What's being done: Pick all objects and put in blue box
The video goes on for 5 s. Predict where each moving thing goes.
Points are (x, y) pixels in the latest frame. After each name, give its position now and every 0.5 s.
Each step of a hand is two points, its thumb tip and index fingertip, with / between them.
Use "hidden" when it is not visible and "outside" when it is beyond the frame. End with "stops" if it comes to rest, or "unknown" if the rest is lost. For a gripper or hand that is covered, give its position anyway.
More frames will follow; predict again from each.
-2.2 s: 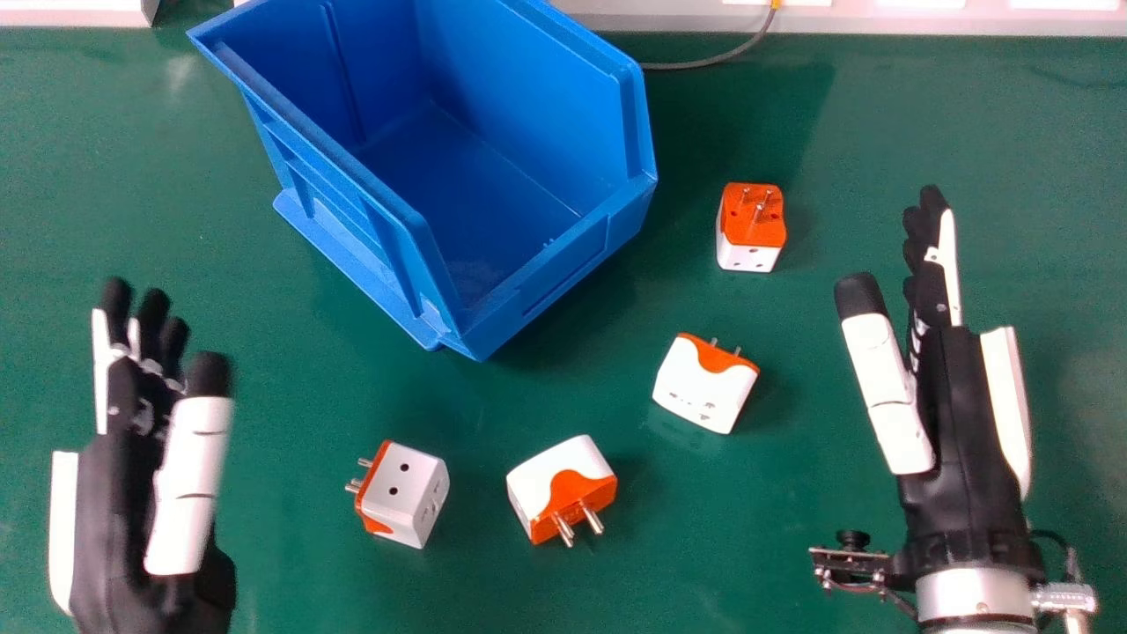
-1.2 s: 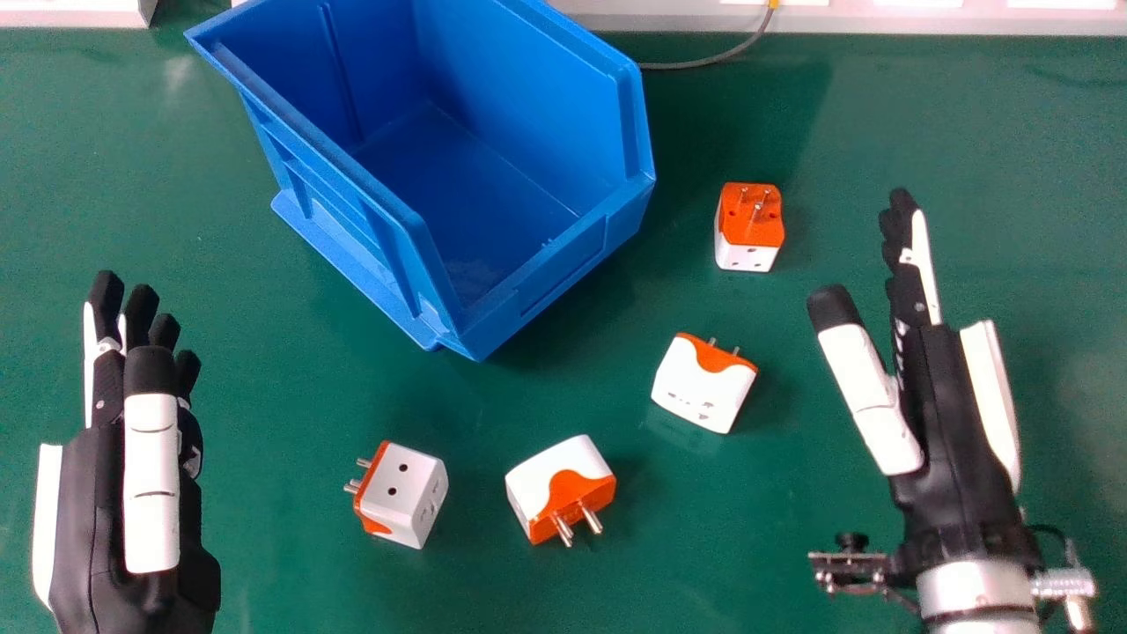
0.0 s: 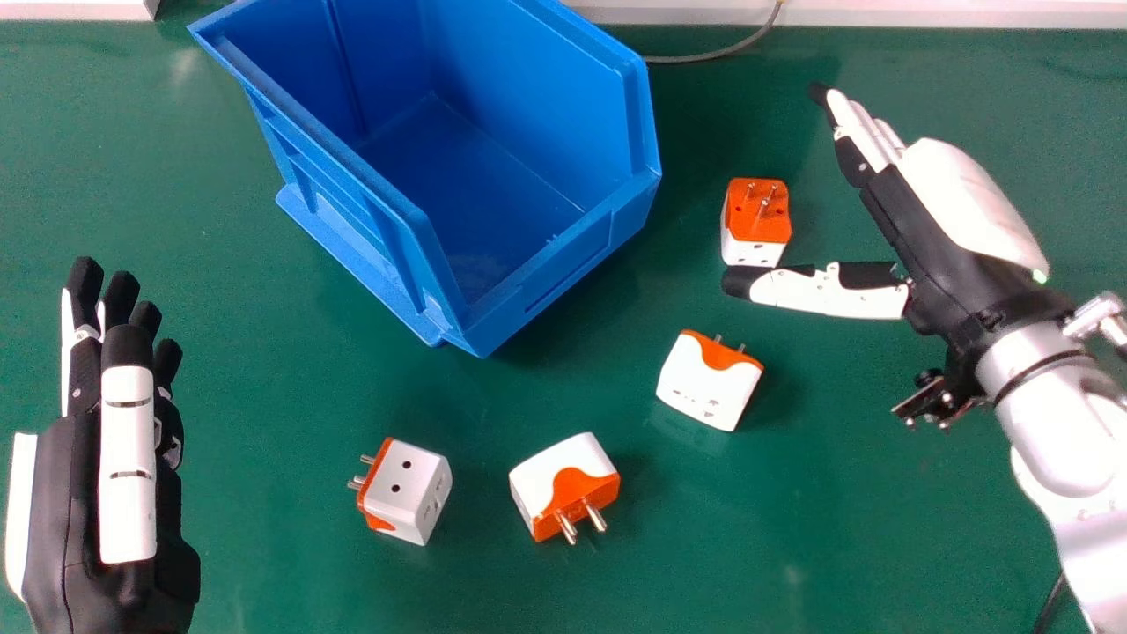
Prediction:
left robot hand: (127, 333)/(86, 264) (125, 334)/(84, 269) (117, 332)/(78, 268) (114, 332)/(73, 267) (107, 331)/(61, 273) (100, 330)/(54, 277) (100, 333)/(53, 282) (96, 341)/(48, 290) (93, 349)/(43, 298) (88, 357)/(37, 305) (80, 361)/(27, 305)
right robot hand: (731, 282)/(817, 92) (734, 273)/(805, 86) (734, 257)/(787, 78) (727, 265)/(764, 106) (737, 282)/(763, 134) (757, 279)/(778, 135) (769, 273)/(789, 132) (759, 279)/(774, 143) (748, 285)/(759, 154) (740, 291)/(747, 162) (740, 294)/(748, 164)

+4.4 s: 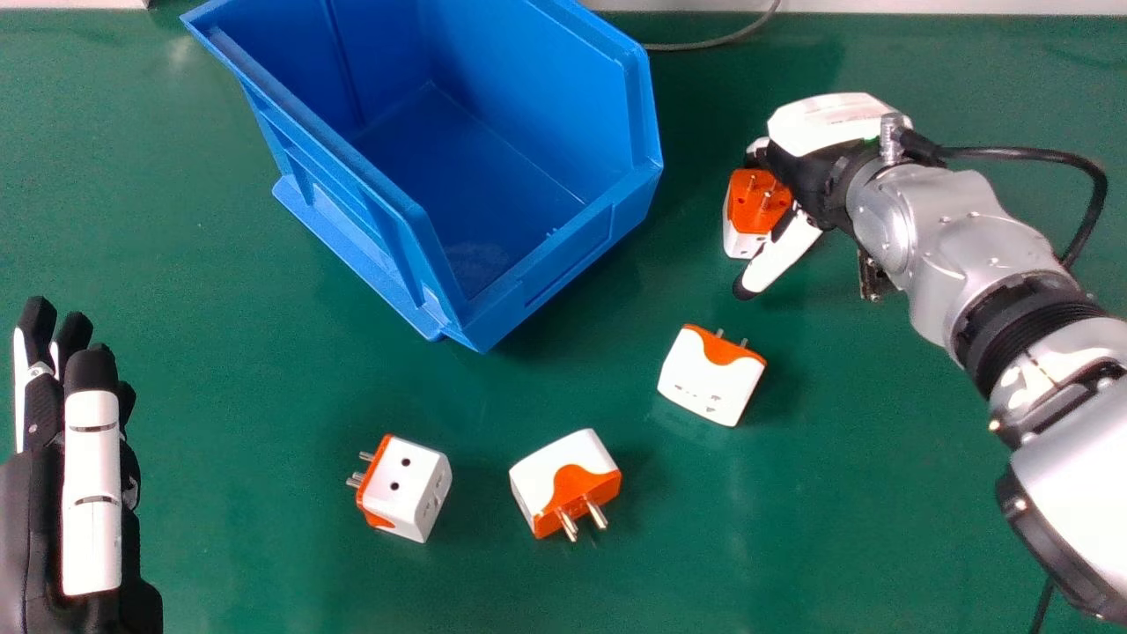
white and orange plug adapter: (754, 220) (754, 220) (754, 220) (754, 220) (752, 221) (749, 221) (747, 222) (751, 216) (761, 206) (790, 183) (779, 216)
left robot hand: (90, 356)/(39, 305) (82, 360)/(29, 305) (74, 365)/(19, 305) (55, 372)/(5, 309) (46, 375)/(1, 312) (40, 378)/(1, 316) (33, 380)/(0, 319) (32, 372)/(0, 310) (39, 365)/(0, 296) (53, 368)/(6, 300) (71, 356)/(23, 286)
right robot hand: (740, 291)/(747, 162) (740, 293)/(748, 164) (740, 296)/(748, 166) (738, 291)/(756, 163) (743, 284)/(755, 164) (749, 275)/(752, 167) (755, 266)/(748, 169) (755, 260)/(759, 163) (764, 250)/(771, 153) (801, 231)/(792, 127) (798, 272)/(776, 158)

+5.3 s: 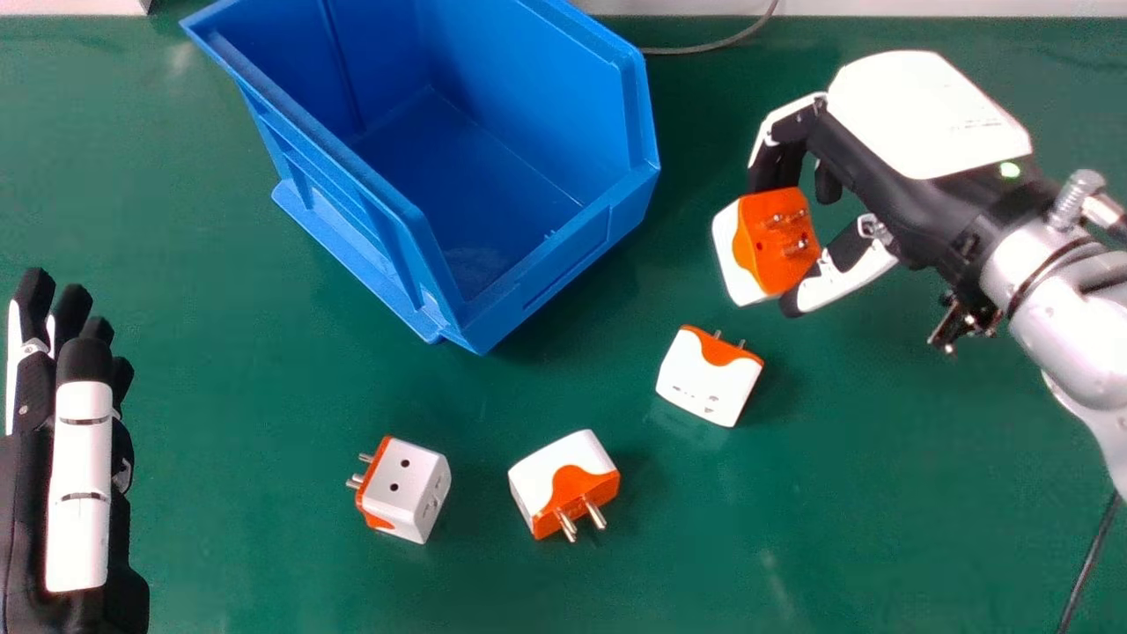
white and orange plug adapter: (766, 245) (669, 231) (572, 218) (488, 190) (485, 149) (505, 126) (508, 139) (506, 167) (505, 176) (512, 185) (509, 195)
left robot hand: (83, 347)/(35, 275) (87, 343)/(36, 273) (91, 339)/(37, 271) (95, 335)/(39, 268) (97, 333)/(40, 266) (94, 337)/(36, 271) (93, 344)/(35, 280) (96, 351)/(38, 289) stops
right robot hand: (791, 306)/(761, 185) (702, 294)/(657, 172) (613, 282)/(553, 159) (532, 252)/(468, 130) (521, 205)/(469, 90) (535, 181)/(491, 72) (538, 192)/(492, 87) (540, 218)/(489, 119) (539, 227)/(486, 129) (546, 236)/(497, 139) (551, 240)/(458, 55)

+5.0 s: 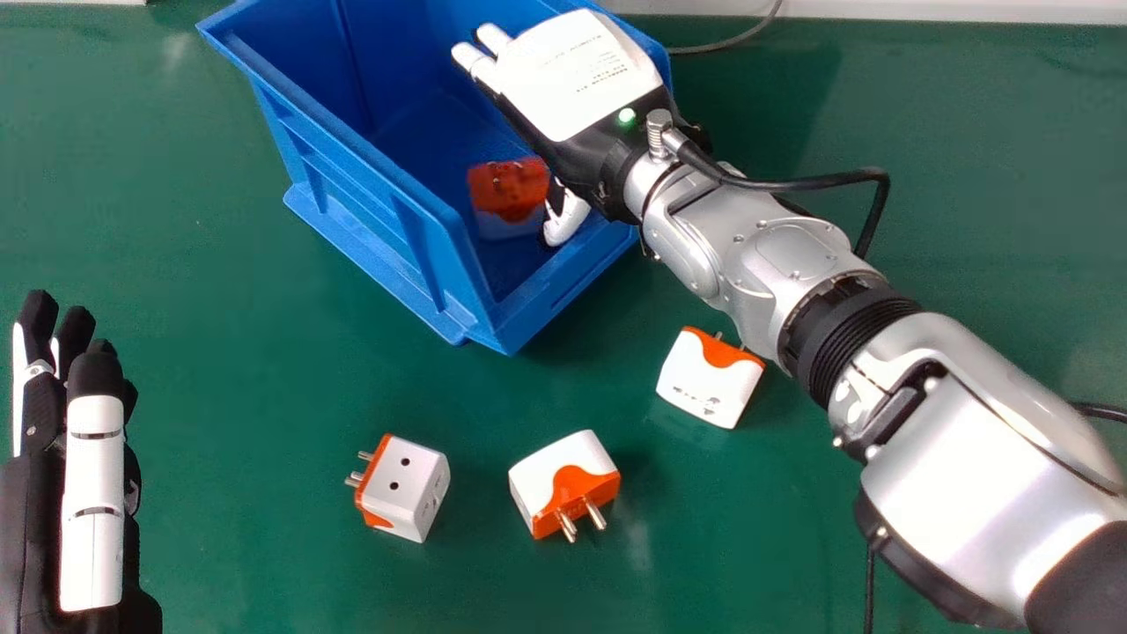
left robot hand: (95, 359)/(39, 298) (96, 352)/(40, 289) (98, 340)/(46, 278) (101, 334)/(55, 272) (108, 335)/(66, 273) (120, 351)/(78, 288) (133, 358)/(90, 293) (145, 353)/(102, 286) (147, 347)/(102, 277) (130, 338)/(85, 264) (121, 335)/(75, 260)
right robot hand: (551, 240)/(458, 55) (551, 240)/(458, 50) (544, 215)/(443, 19) (541, 168)/(459, 0) (588, 214)/(534, 0) (641, 330)/(670, 50) (654, 391)/(733, 125) (650, 415)/(730, 194) (656, 434)/(729, 249) (677, 446)/(728, 280) (682, 454)/(718, 303)

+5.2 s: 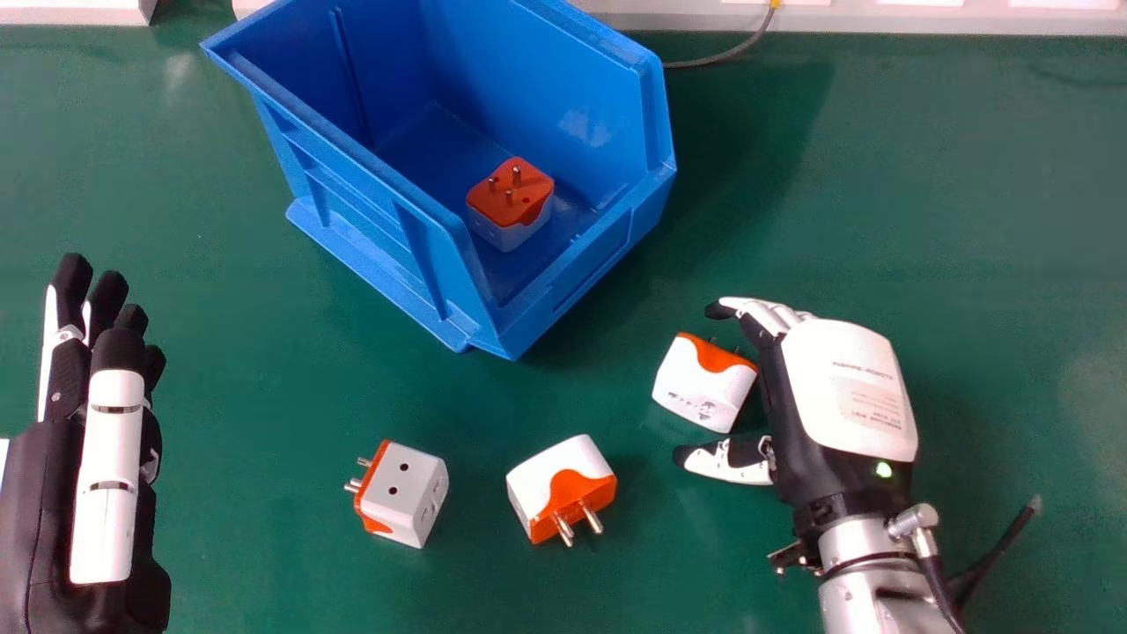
white and orange plug adapter: (708, 379) (708, 379) (701, 380) (697, 378) (701, 375) (716, 375) (731, 375) (741, 376) (749, 378) (751, 377) (742, 367)
left robot hand: (120, 335)/(74, 261) (121, 340)/(76, 266) (104, 342)/(60, 262) (87, 345)/(46, 269) (70, 342)/(30, 264) (68, 343)/(28, 264) (66, 345)/(25, 264) (69, 345)/(28, 266) (73, 345)/(33, 268) (80, 344)/(39, 268) (91, 341)/(47, 266)
right robot hand: (680, 456)/(711, 310) (671, 456)/(704, 310) (667, 453)/(699, 303) (667, 441)/(697, 309) (671, 426)/(699, 321) (688, 423)/(715, 324) (705, 420)/(731, 327) (714, 422)/(738, 329) (722, 426)/(742, 330) (724, 428)/(741, 329) (713, 421)/(728, 317)

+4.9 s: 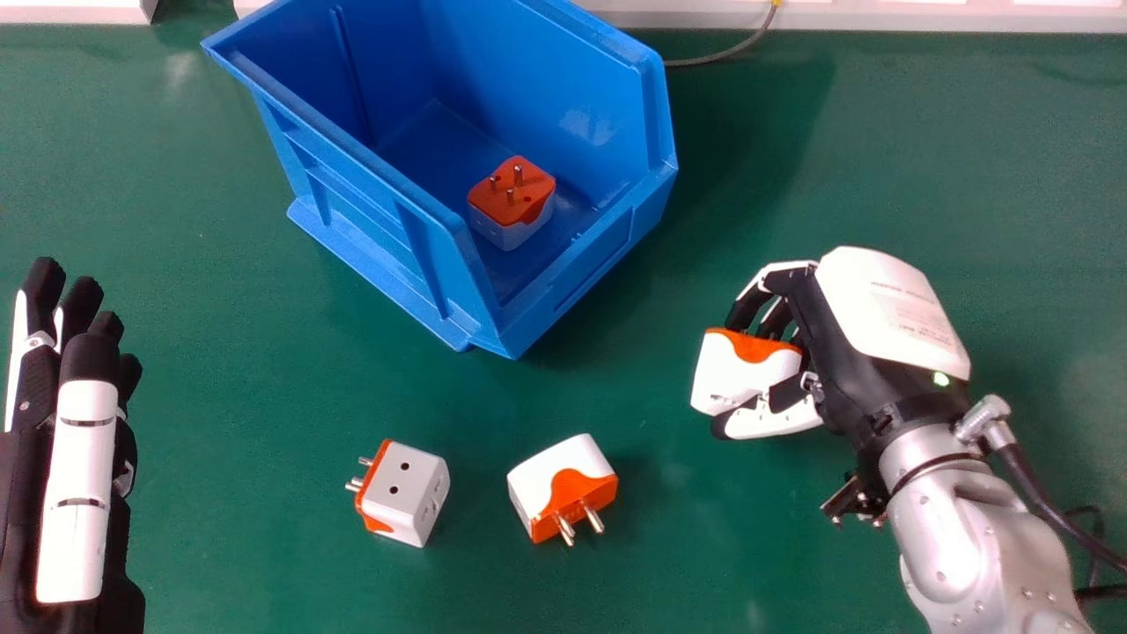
white and orange plug adapter: (747, 375) (723, 333) (652, 238) (591, 162) (550, 156) (513, 165) (514, 188) (521, 187) (521, 183) (534, 208) (549, 238)
left robot hand: (90, 342)/(46, 266) (96, 339)/(53, 264) (97, 335)/(53, 261) (104, 335)/(57, 259) (111, 332)/(65, 256) (119, 329)/(73, 253) (124, 326)/(80, 249) (124, 334)/(80, 259) (123, 338)/(79, 264) (111, 354)/(67, 282) (115, 350)/(69, 276)
right robot hand: (718, 428)/(734, 326) (693, 391)/(705, 280) (627, 305)/(627, 177) (573, 229)/(561, 98) (539, 218)/(526, 99) (507, 222)/(496, 116) (517, 240)/(503, 142) (522, 240)/(510, 142) (519, 238)/(511, 139) (534, 254)/(518, 160) (512, 257)/(500, 90)

